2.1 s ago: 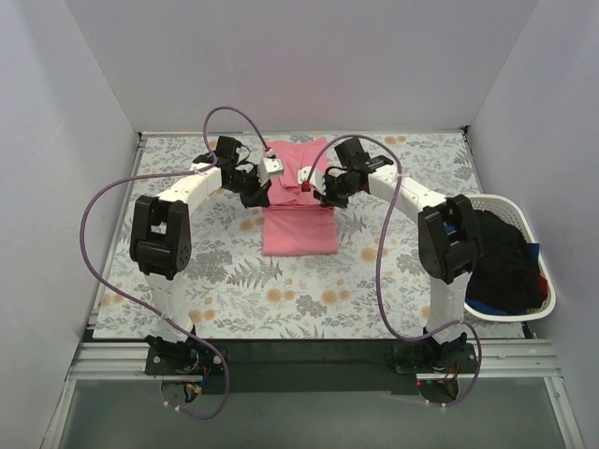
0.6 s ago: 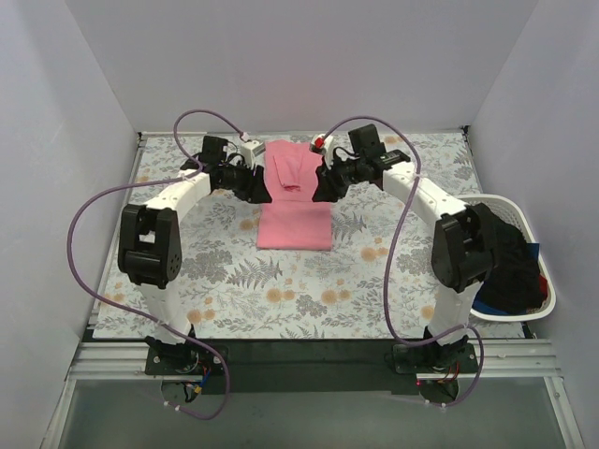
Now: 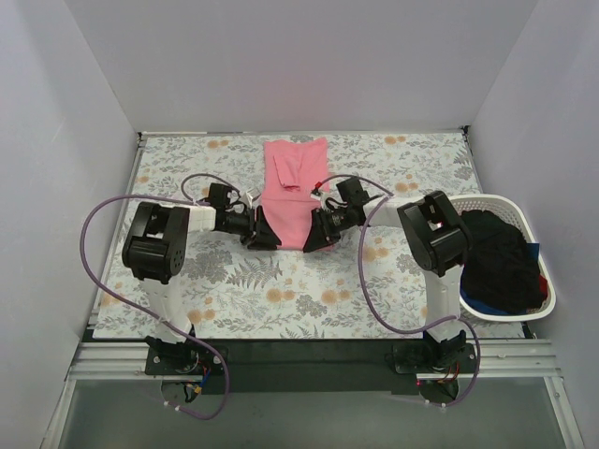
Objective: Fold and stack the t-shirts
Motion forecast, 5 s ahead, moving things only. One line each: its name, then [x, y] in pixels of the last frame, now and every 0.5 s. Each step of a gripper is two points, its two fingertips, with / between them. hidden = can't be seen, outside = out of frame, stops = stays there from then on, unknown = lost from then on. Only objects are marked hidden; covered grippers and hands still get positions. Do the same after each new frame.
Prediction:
pink t-shirt: [297, 195] [297, 195] [297, 195] [297, 195] [297, 195] [297, 196] [298, 195] [299, 214] [302, 250] [304, 245] [304, 244]
robot's left gripper: [280, 244]/[283, 236] [272, 253]/[275, 244] [267, 246]/[273, 247] [270, 257]/[276, 262] [269, 253]/[275, 258] [271, 251]/[272, 252] [269, 228]/[269, 228] [265, 258]/[265, 258] [268, 247]/[268, 247] [274, 222]/[274, 222] [265, 217]/[273, 217]
robot's right gripper: [303, 249]/[307, 249] [320, 250]/[324, 249] [331, 237]/[335, 222] [328, 249]/[328, 235] [327, 239]/[327, 239] [327, 239]/[327, 239] [329, 216]/[329, 216] [340, 246]/[340, 246] [342, 249]/[342, 249] [338, 223]/[338, 223] [341, 225]/[344, 214]

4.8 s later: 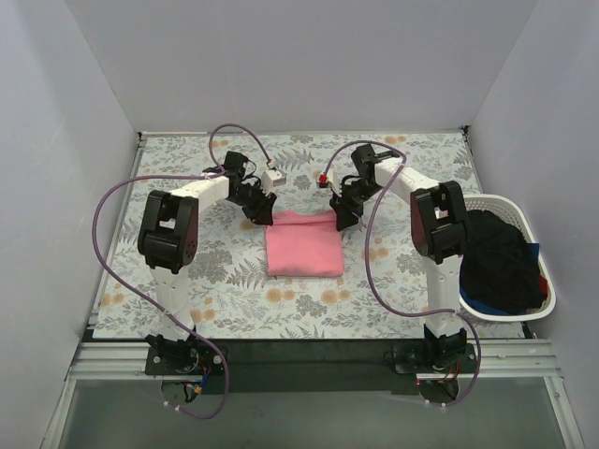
pink t-shirt: [304, 244] [304, 244] [304, 244] [304, 244] [304, 244] [304, 243] [302, 240] [303, 238] [306, 237] stops
robot's left gripper: [270, 225]/[276, 225] [263, 198]/[273, 197] [284, 221]/[293, 221] [287, 223]/[294, 224] [281, 225]/[288, 226] [275, 226]/[275, 226] [281, 209]/[281, 209] [279, 217]/[279, 217] [280, 216]/[280, 216] [263, 196]/[272, 192] [291, 204]/[301, 183]
robot's right gripper: [338, 229]/[338, 220] [343, 207]/[348, 197] [330, 209]/[336, 204] [328, 214]/[334, 206] [320, 216]/[324, 209] [326, 217]/[326, 217] [325, 217]/[325, 217] [328, 214]/[329, 213] [333, 210]/[333, 210] [330, 198]/[340, 183] [312, 188]/[325, 184]

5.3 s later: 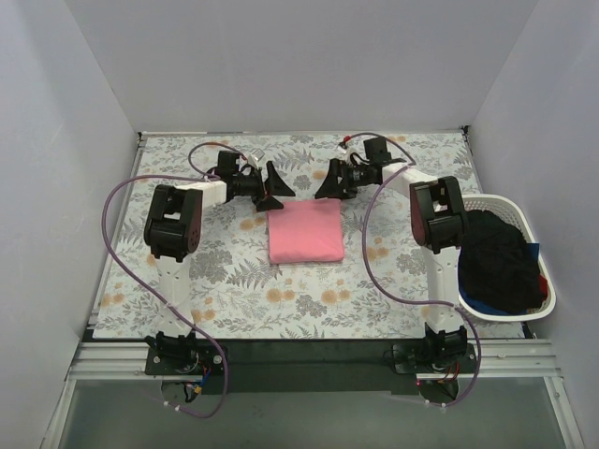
pink t-shirt: [305, 231] [302, 228] [302, 228] [302, 229] [302, 229] [302, 230] [302, 229] [302, 228] [302, 228] [316, 217] [337, 201]
robot's left gripper: [287, 207]/[294, 183] [281, 200]/[287, 174] [283, 241]/[291, 213] [296, 247]/[307, 221] [291, 262]/[299, 235] [287, 237]/[297, 211] [280, 210]/[286, 184] [266, 195]/[275, 170] [239, 189]/[255, 164] [232, 202]/[251, 178] [230, 206]/[249, 183]
robot's right gripper: [316, 196]/[329, 198] [319, 188]/[332, 189] [310, 230]/[321, 235] [303, 233]/[313, 236] [307, 249]/[317, 255] [311, 224]/[322, 225] [309, 201]/[320, 204] [323, 181]/[337, 181] [286, 222]/[301, 207] [296, 242]/[302, 237] [342, 213]/[352, 206]

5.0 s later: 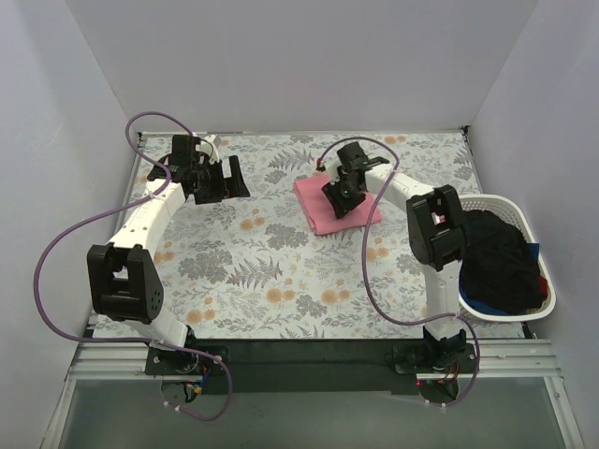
pink t-shirt: [337, 201] [383, 172] [402, 168] [409, 175] [411, 178] [414, 175] [429, 170] [435, 166] [442, 163] stops
robot's left gripper: [230, 206]/[249, 183] [229, 207]/[249, 185] [227, 208]/[248, 186] [227, 209]/[248, 187] [227, 210]/[248, 188] [227, 212]/[247, 189] [227, 212]/[247, 190] [226, 214]/[247, 192] [226, 214]/[247, 192] [228, 203]/[250, 182] [227, 226]/[249, 208]
robot's right gripper: [337, 216]/[347, 208] [387, 186]/[400, 178] [415, 181]/[430, 175] [417, 191]/[436, 185] [407, 188]/[425, 171] [405, 187]/[427, 177] [419, 178]/[444, 174] [427, 170]/[453, 165] [428, 156]/[454, 147] [403, 127]/[432, 108] [392, 235]/[415, 219]

